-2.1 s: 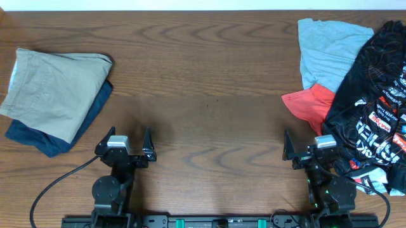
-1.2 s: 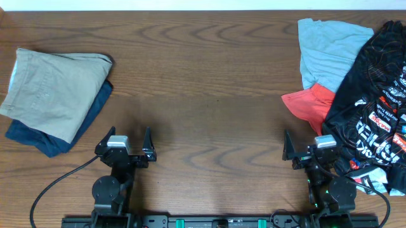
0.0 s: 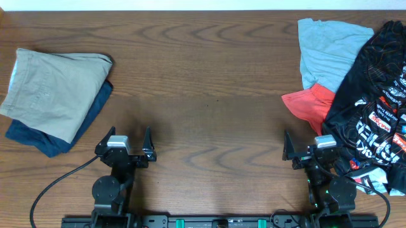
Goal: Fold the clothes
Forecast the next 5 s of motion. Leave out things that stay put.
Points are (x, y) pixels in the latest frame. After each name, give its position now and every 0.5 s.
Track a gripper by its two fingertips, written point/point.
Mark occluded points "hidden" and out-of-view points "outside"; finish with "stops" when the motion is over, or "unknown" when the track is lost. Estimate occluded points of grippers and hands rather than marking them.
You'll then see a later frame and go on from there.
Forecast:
black printed jersey: (374, 111) (374, 111) (374, 111) (374, 111) (374, 111) (374, 111) (374, 111) (358, 114) (332, 120) (322, 123) (318, 125)
red shirt: (362, 106) (362, 106) (362, 106) (362, 106) (362, 106) (362, 106) (362, 106) (365, 106) (371, 106) stops
robot's left gripper: (118, 124)/(152, 127) (118, 124)/(152, 127) (127, 131)/(158, 133) (127, 131)/(159, 130) (127, 127)/(160, 127) (128, 128)/(160, 127) (128, 128)/(160, 127) (128, 128)/(160, 127) (128, 128)/(160, 127) (128, 128)/(160, 127) (150, 125)/(177, 120)
robot's right gripper: (286, 131)/(321, 124) (286, 131)/(321, 124) (285, 131)/(319, 127) (289, 125)/(323, 123) (302, 110)/(335, 115) (321, 121)/(336, 126) (330, 130)/(330, 130) (325, 99)/(325, 99) (238, 108)/(238, 108) (216, 120)/(239, 107) (263, 111)/(295, 106)

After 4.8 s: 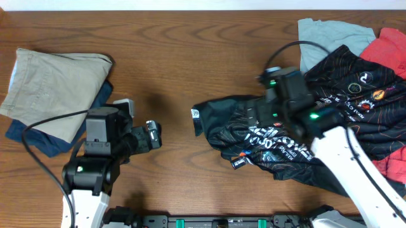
black printed jersey: (318, 125) (318, 125) (318, 125) (318, 125) (233, 109) (226, 108) stops
robot's left gripper: (135, 124)/(165, 121) (175, 132)/(200, 128) (217, 143)/(241, 141) (225, 137)/(226, 137) (134, 53)/(141, 50) (151, 122)/(175, 108) (189, 145)/(210, 137) (201, 136)/(211, 132) (197, 138)/(200, 138) (192, 145)/(192, 145) (160, 148)/(164, 145)
robot's right gripper: (246, 108)/(277, 100) (276, 113)/(309, 111) (283, 115)/(317, 116) (284, 116)/(317, 117) (291, 117)/(325, 119) stops

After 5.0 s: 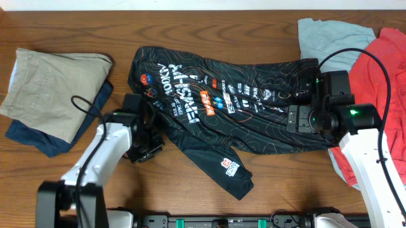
robot's left gripper: (160, 148)/(164, 145) (188, 139)/(200, 135) (200, 138)/(207, 135) (190, 152)/(191, 152) (181, 144)/(192, 140) (193, 147)/(204, 143) (194, 146)/(202, 143) (190, 153)/(190, 153) (187, 145)/(198, 141) (194, 153)/(205, 148) (194, 157)/(195, 156)

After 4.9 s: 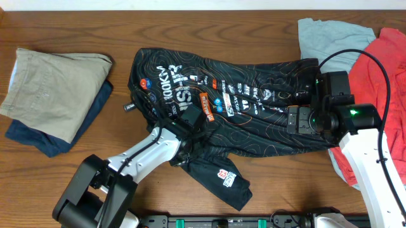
black printed jersey: (222, 113) (219, 115) (217, 116) (214, 118) stops
light blue garment: (334, 54) (334, 54) (334, 54) (334, 54) (334, 54) (335, 55) (346, 68) (349, 72) (350, 69) (354, 71) (357, 73)
red shirt: (372, 106) (372, 106) (372, 106) (372, 106) (372, 106) (373, 106) (382, 114) (384, 119) (384, 120) stops
robot's left gripper: (197, 153)/(198, 153) (168, 162)/(169, 162) (149, 166)/(150, 166) (124, 160)/(125, 159) (133, 155)/(134, 155) stops
robot's right gripper: (291, 121)/(325, 123) (291, 121)/(325, 123) (291, 130)/(324, 137) (308, 116)/(322, 121) (318, 102)/(318, 102) (338, 105)/(338, 105) (384, 130)/(384, 130) (346, 82)/(346, 82) (337, 82)/(338, 82) (377, 91)/(380, 93) (350, 70)/(359, 74)

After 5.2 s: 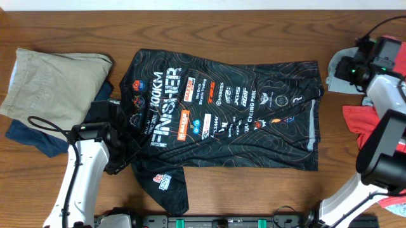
light blue garment: (357, 73) (360, 73) (359, 73) (360, 73) (364, 72) (367, 71) (367, 73) stops
robot's right gripper: (339, 66)/(342, 67) (338, 73)/(338, 73) (377, 78)/(379, 80) (336, 79)/(339, 79) (341, 76)/(346, 76) (365, 79)/(378, 85) (332, 91)/(349, 100) (311, 127)/(329, 139) (306, 153)/(322, 167) (302, 155)/(315, 169) (309, 161)/(312, 165)

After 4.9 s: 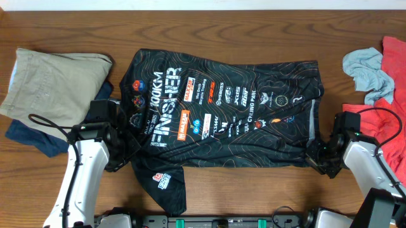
black printed jersey: (213, 118) (213, 118) (213, 117) (214, 109) (218, 94) (254, 108) (265, 115) (265, 115) (264, 114) (264, 113) (248, 107)
robot's left gripper: (133, 150)/(134, 149) (133, 150)/(134, 149) (133, 150)/(134, 150) (132, 141)/(133, 141) (121, 100)/(122, 100) (84, 76)/(85, 75) (140, 96)/(141, 96) (179, 116)/(200, 113) (204, 127)/(222, 125) (201, 108)/(201, 108) (157, 63)/(174, 57)
robot's right gripper: (308, 161)/(312, 165) (309, 163)/(313, 167) (314, 167)/(314, 167) (327, 131)/(327, 131) (360, 99)/(360, 99) (400, 75)/(400, 75) (389, 82)/(389, 82) (388, 82)/(388, 82) (389, 83)/(389, 83) (387, 88)/(387, 88) (366, 102)/(366, 102)

